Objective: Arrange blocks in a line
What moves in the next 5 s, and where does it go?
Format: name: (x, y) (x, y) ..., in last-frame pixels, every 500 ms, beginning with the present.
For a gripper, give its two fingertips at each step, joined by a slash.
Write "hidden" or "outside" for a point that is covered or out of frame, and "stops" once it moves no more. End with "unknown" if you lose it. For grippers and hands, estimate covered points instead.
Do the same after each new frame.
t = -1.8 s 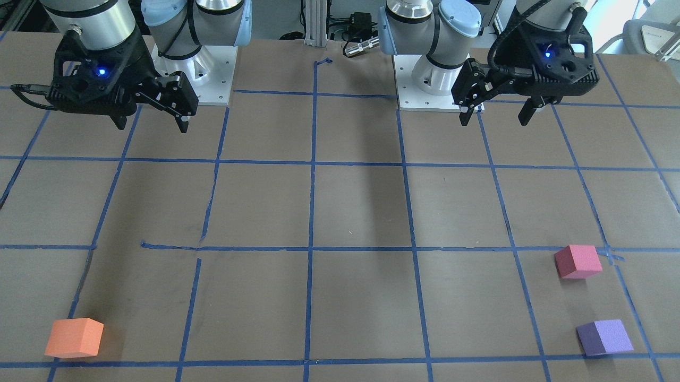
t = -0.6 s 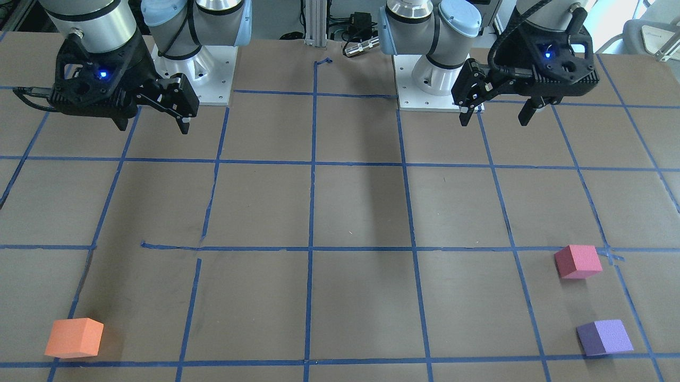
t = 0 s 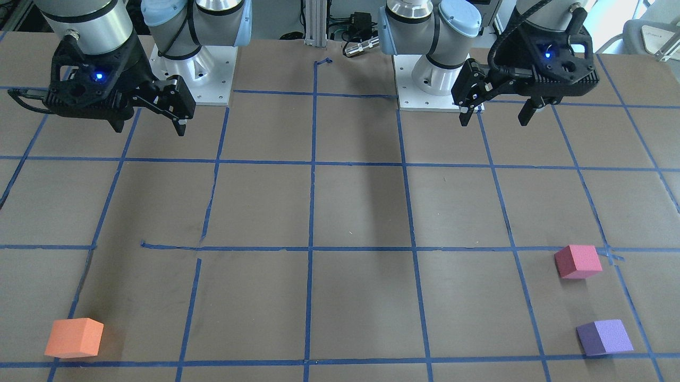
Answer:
orange block: (74, 337) (74, 337) (74, 337) (74, 337) (74, 337) (74, 337) (75, 339) (80, 339) (137, 327) (195, 315) (253, 304)
robot's right gripper: (180, 132)/(123, 129) (138, 155)/(81, 147) (82, 215)/(19, 214) (85, 276)/(29, 282) (92, 314)/(40, 321) (97, 324)/(48, 331) (98, 329)/(49, 335) (93, 333)/(57, 337) (85, 333)/(54, 334) (169, 315)/(140, 312) (265, 296)/(238, 293)

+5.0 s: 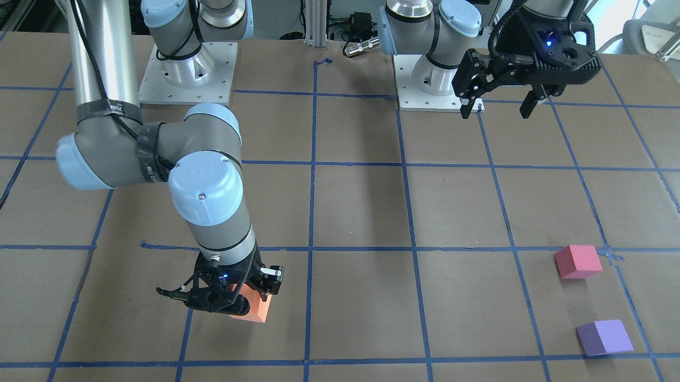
orange block: (252, 303) (282, 305) (304, 312) (320, 318) (322, 321) stops
robot's left gripper: (520, 115)/(465, 116) (520, 114)/(465, 115) (519, 114)/(465, 115) (520, 113)/(465, 114) (519, 114)/(465, 114) (519, 114)/(465, 114) (518, 114)/(464, 114) (515, 115)/(462, 115) (506, 122)/(455, 121) (485, 148)/(435, 145) (445, 226)/(396, 225)
robot's right gripper: (264, 296)/(236, 293) (313, 297)/(287, 295) (330, 304)/(304, 305) (334, 314)/(308, 315) (336, 316)/(311, 317) (340, 316)/(309, 317) (346, 292)/(300, 294) (285, 266)/(231, 269) (194, 208)/(133, 210) (184, 190)/(124, 191) (178, 169)/(116, 173)

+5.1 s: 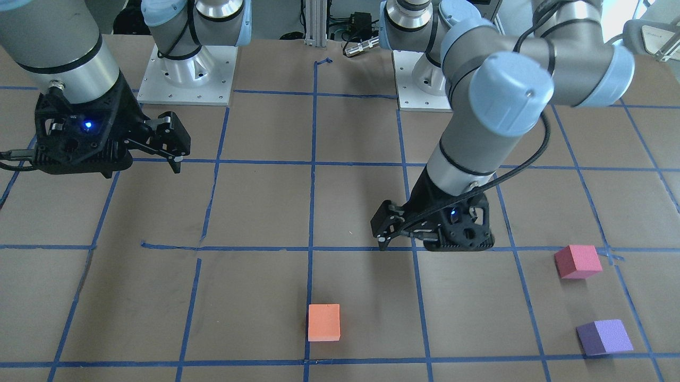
orange block: (324, 323) (324, 323) (324, 323) (324, 323) (346, 327) (369, 332) (414, 328) (486, 315) (558, 302) (604, 294) (603, 293)
robot's left gripper: (431, 244)/(382, 245) (385, 288)/(338, 290) (354, 315)/(310, 315) (344, 326)/(300, 326) (336, 332)/(304, 331) (346, 332)/(318, 331) (446, 332)/(417, 333) (551, 310)/(524, 310) (594, 297)/(569, 296) (608, 303)/(583, 299) (607, 302)/(582, 299)
robot's right gripper: (177, 169)/(114, 173) (183, 163)/(122, 167) (184, 154)/(124, 158) (180, 156)/(118, 160) (185, 143)/(124, 149) (184, 138)/(123, 143) stops

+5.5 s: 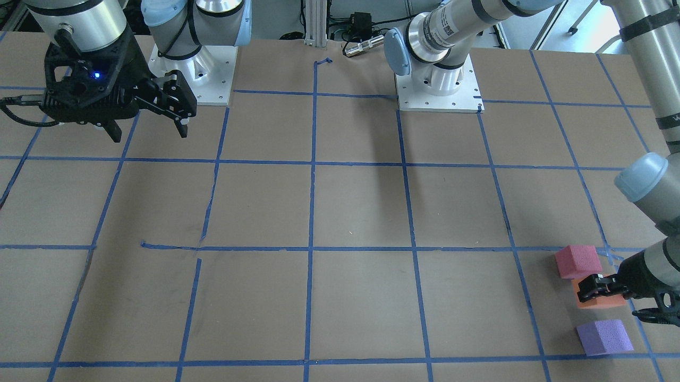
orange block: (599, 292) (596, 293) (592, 293) (591, 294) (593, 293) (594, 293) (593, 292) (591, 292) (589, 292) stops
robot's left gripper: (603, 299)/(579, 299) (604, 300)/(581, 299) (596, 303)/(573, 302) (595, 302)/(573, 301) (597, 302)/(574, 301) (598, 301)/(575, 300) (602, 299)/(579, 297) (599, 300)/(576, 299) (594, 300)/(572, 298) (597, 298)/(570, 297) (602, 288)/(569, 285)
robot's right gripper: (183, 134)/(123, 138) (183, 136)/(122, 140) (183, 137)/(122, 141) (183, 138)/(121, 142) (182, 139)/(121, 143) (182, 139)/(121, 143) (182, 140)/(120, 144) (181, 140)/(120, 144) (172, 141)/(109, 144) (167, 142)/(104, 143) (166, 141)/(102, 142)

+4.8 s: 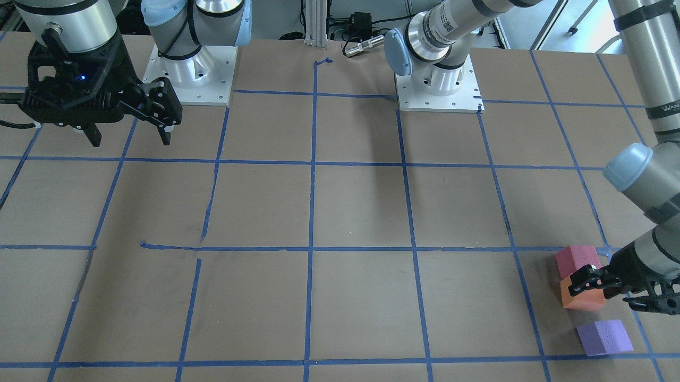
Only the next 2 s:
robot's left gripper: (601, 295)/(570, 293) (609, 257)/(570, 252) (552, 209)/(507, 204) (511, 161)/(462, 156) (519, 126)/(468, 122)

